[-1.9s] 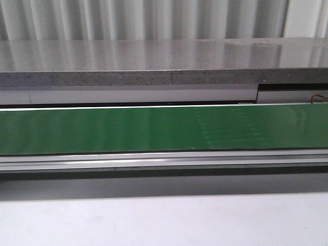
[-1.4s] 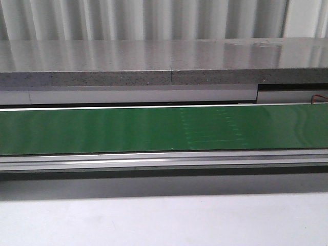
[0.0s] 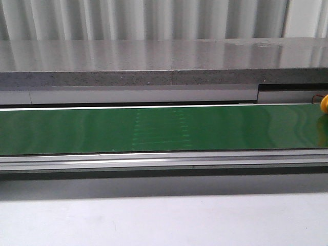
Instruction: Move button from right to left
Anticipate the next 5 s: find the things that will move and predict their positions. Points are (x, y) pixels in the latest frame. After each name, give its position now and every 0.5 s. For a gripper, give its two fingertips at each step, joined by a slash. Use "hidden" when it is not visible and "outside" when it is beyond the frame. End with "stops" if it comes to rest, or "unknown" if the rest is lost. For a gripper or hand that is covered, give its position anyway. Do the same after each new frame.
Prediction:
yellow push button switch: (326, 106) (320, 110) (309, 113) (295, 115) (278, 115) (260, 116) (242, 116) (224, 117) (206, 117) (187, 117) (169, 118)

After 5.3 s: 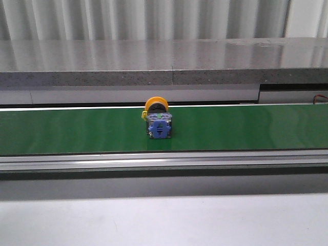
yellow push button switch: (157, 118) (138, 118) (119, 119) (84, 99) (25, 48) hidden hidden hidden hidden hidden hidden
robot's left gripper: outside (71, 88)/(116, 82) (103, 116)/(145, 115) (102, 136)/(125, 138) (51, 76)/(71, 79) outside outside outside outside outside outside

